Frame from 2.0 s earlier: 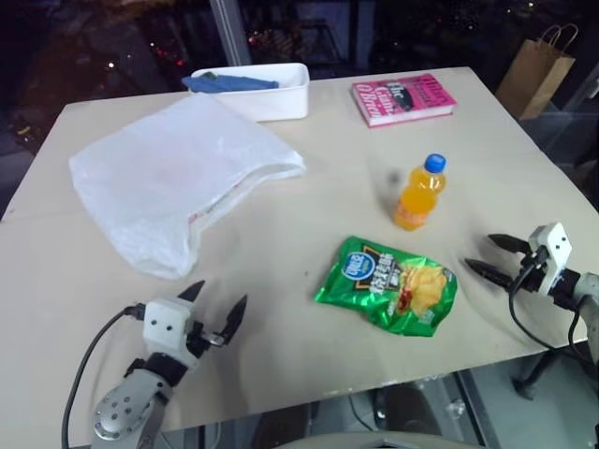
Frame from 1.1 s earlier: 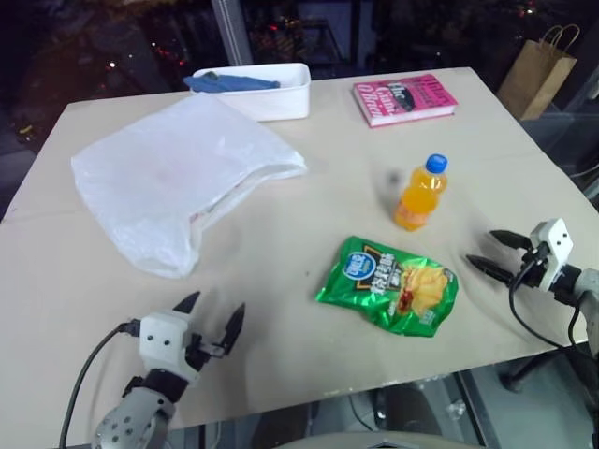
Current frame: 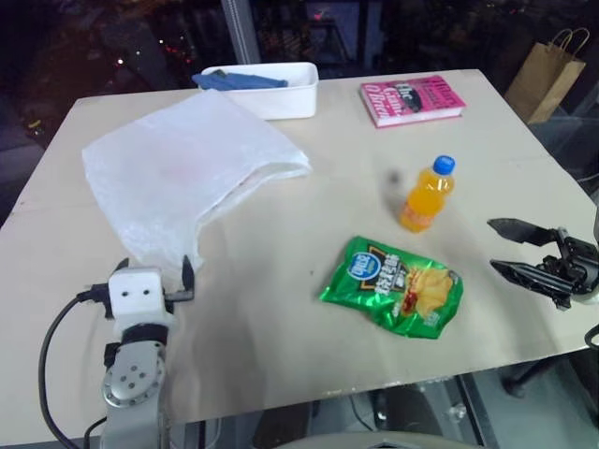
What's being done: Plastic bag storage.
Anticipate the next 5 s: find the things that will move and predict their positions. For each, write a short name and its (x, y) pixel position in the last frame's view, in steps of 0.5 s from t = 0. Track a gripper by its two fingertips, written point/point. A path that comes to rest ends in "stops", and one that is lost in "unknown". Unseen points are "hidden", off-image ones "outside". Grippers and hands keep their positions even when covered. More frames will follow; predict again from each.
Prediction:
white plastic bag: (183, 174) (186, 171) (191, 168) (198, 164) (204, 159) (222, 166) (244, 175) (264, 191) (267, 196) (255, 203) (235, 219)
green chip bag: (391, 286) (391, 286) (392, 288) (394, 291) (395, 294) (397, 293) (400, 289) (387, 267) (378, 261) (362, 254) (302, 226)
left gripper: (128, 257)/(185, 254) (154, 254)/(208, 258) (184, 242)/(224, 245) (214, 231)/(237, 232) (243, 219)/(250, 219) (283, 226)/(289, 228) (334, 232)/(338, 234) (333, 276)/(336, 279) (321, 276)/(325, 280) (316, 276)/(320, 280) (321, 307)/(325, 310)
right gripper: (490, 262)/(487, 222) (488, 260)/(487, 221) (470, 273)/(475, 236) (452, 290)/(462, 256) (433, 307)/(449, 275) (421, 308)/(434, 287) (418, 298)/(425, 294) (402, 273)/(408, 274) (391, 269)/(397, 269) (376, 261)/(381, 260) (315, 232)/(320, 231)

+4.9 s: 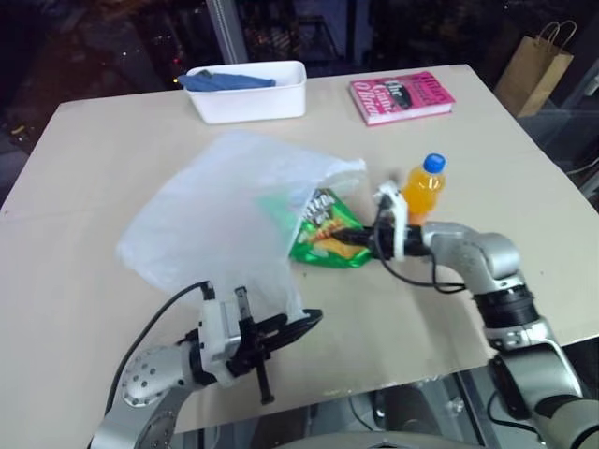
white plastic bag: (238, 219) (225, 217) (218, 224) (221, 222) (225, 219) (227, 218) (227, 218) (227, 218) (215, 221) (210, 223) (209, 224)
green chip bag: (318, 227) (239, 220) (253, 231) (256, 227) (258, 224) (258, 224) (258, 224) (257, 223) (235, 224) (224, 224) (217, 223)
orange drink bottle: (422, 194) (422, 194) (422, 194) (422, 194) (422, 194) (422, 194) (424, 194) (360, 195) (340, 213) (307, 218) (277, 224)
left gripper: (318, 311)/(323, 314) (331, 291)/(335, 295) (332, 293)/(336, 297) (328, 288)/(332, 293) (324, 283)/(328, 288) (325, 284)/(328, 289) (325, 285)/(328, 289) (324, 281)/(328, 285) (325, 271)/(329, 275) stops
right gripper: (329, 235)/(335, 235) (256, 221)/(261, 216) (304, 243)/(323, 214) (359, 210)/(382, 181) (415, 176)/(442, 149) (411, 188)/(434, 162) (413, 189)/(434, 167) (361, 171)/(373, 177) (348, 184)/(357, 205) (304, 188)/(320, 210) (265, 221)/(280, 230)

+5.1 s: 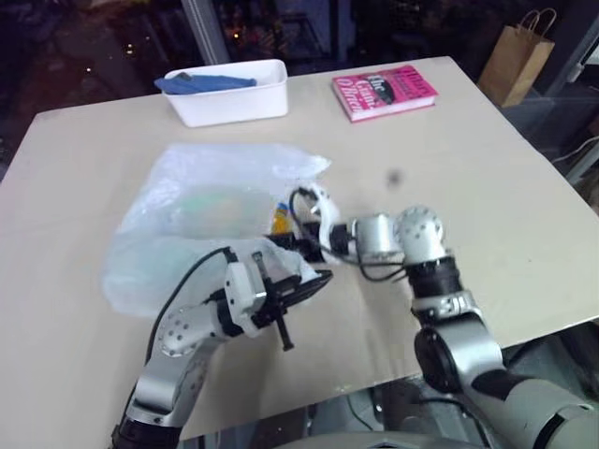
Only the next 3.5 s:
white plastic bag: (209, 224) (209, 224) (211, 224) (212, 224) (252, 202) (274, 167) (287, 136) (299, 105)
green chip bag: (215, 223) (215, 223) (215, 223) (215, 223) (239, 199) (281, 168) (312, 146) (343, 124)
orange drink bottle: (273, 227) (276, 229) (276, 229) (276, 229) (287, 220) (302, 193) (320, 179) (337, 166)
left gripper: (329, 270)/(333, 274) (328, 273)/(332, 277) (328, 275)/(331, 279) (325, 275)/(329, 279) (284, 182)/(288, 185) (242, 136)/(252, 143) (211, 157)/(231, 170) (180, 179)/(210, 196)
right gripper: (262, 238)/(273, 240) (308, 200)/(321, 193) (314, 192)/(331, 160) (315, 174)/(323, 163) (363, 148)/(367, 143) (404, 143)/(411, 136) (437, 151)/(449, 140) (471, 158)/(487, 144)

